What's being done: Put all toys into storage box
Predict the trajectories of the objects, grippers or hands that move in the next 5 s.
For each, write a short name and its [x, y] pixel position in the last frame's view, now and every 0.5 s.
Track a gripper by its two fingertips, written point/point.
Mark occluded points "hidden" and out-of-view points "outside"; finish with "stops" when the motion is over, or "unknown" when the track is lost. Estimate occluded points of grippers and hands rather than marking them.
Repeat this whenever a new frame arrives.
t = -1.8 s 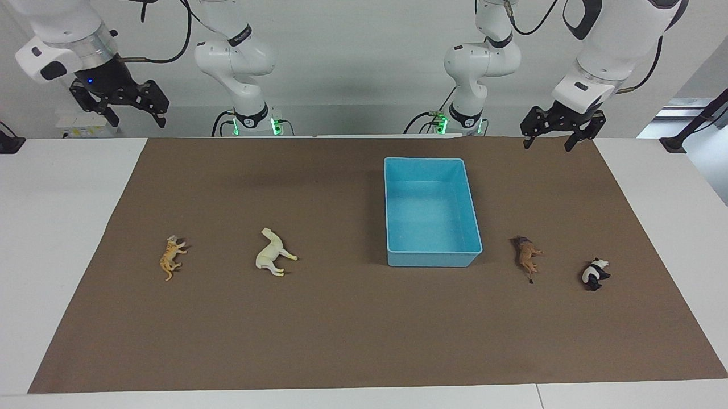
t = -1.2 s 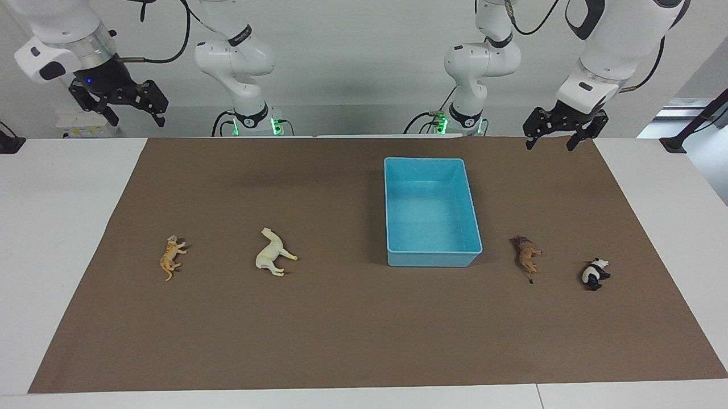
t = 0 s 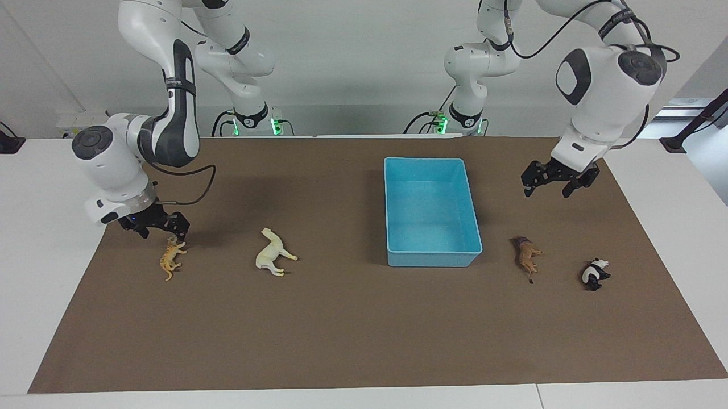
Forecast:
orange toy tiger: [172, 256] [172, 256] [172, 256] [171, 257] [169, 258] [170, 248] [246, 205] [378, 171] [415, 188] [409, 203] [406, 203]
brown toy lion: [527, 254] [527, 254] [527, 254] [527, 254] [526, 254] [525, 255] [526, 256] [526, 256] [539, 255] [542, 235] [475, 215]
robot's left gripper: [530, 194]/[566, 194] [531, 238]/[561, 236] [525, 246]/[554, 243] [527, 254]/[557, 252] [525, 255]/[555, 252] [523, 254]/[553, 252] [520, 253]/[549, 251] [516, 253]/[538, 251] [526, 252]/[549, 250] [532, 224]/[557, 219] [439, 198]/[468, 191]
robot's right gripper: [146, 236]/[180, 239] [151, 252]/[184, 254] [152, 256]/[185, 260] [158, 258]/[183, 262] [159, 260]/[177, 263] [154, 251]/[174, 254] [233, 195]/[254, 203] [383, 160]/[402, 166] [415, 185]/[432, 190] [391, 179]/[419, 193] [284, 214]/[312, 234]

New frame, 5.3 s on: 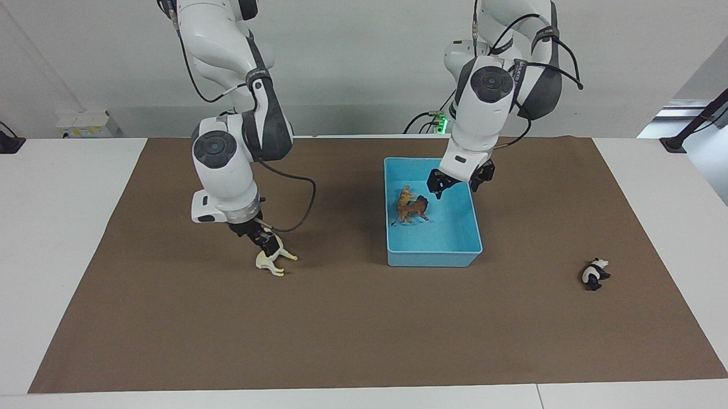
cream toy horse: [272, 253] [272, 253] [272, 253] [273, 250] [276, 233] [384, 196] [412, 198] [425, 221] [417, 232] stops
black and white toy panda: [595, 274] [595, 274] [595, 274] [595, 274] [595, 274] [595, 274] [595, 274] [595, 274] [596, 272] [601, 264] [505, 229]
robot's left gripper: [442, 198]/[474, 190] [545, 208]/[582, 208] [586, 237]/[622, 242] [589, 266]/[626, 272] [596, 269]/[634, 277] [587, 265]/[623, 277] [587, 267]/[623, 280] [586, 269]/[621, 281] [590, 272]/[613, 279] [588, 254]/[613, 257] [483, 207]/[508, 203]
robot's right gripper: [243, 236]/[269, 254] [246, 240]/[273, 254] [249, 245]/[276, 257] [254, 252]/[276, 262] [263, 237]/[276, 243] [378, 195]/[392, 199] [421, 201]/[434, 205] [409, 191]/[437, 204] [319, 205]/[350, 220] [192, 226]/[230, 232] [114, 199]/[159, 199]

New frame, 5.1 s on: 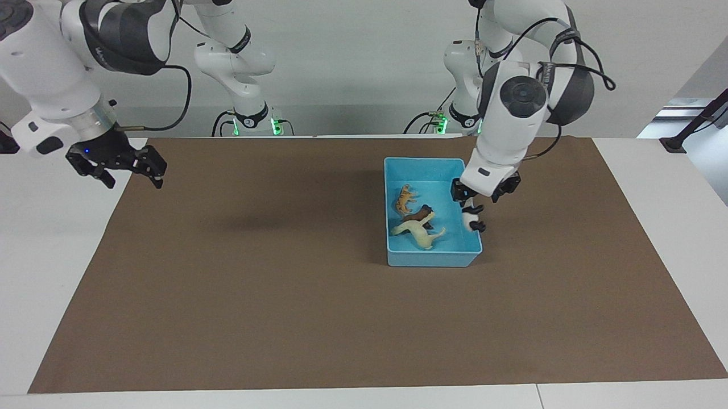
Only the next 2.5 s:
black and white toy panda: [472, 217] [449, 240] [445, 244] stops
robot's left gripper: [459, 205]/[489, 200] [487, 204]/[522, 199] [566, 144]/[602, 138] [551, 136]/[588, 131] [552, 138]/[588, 135] [551, 146]/[588, 144]
robot's right gripper: [113, 180]/[158, 180] [116, 129]/[159, 130] [119, 123]/[162, 123] [108, 127]/[153, 128] stops

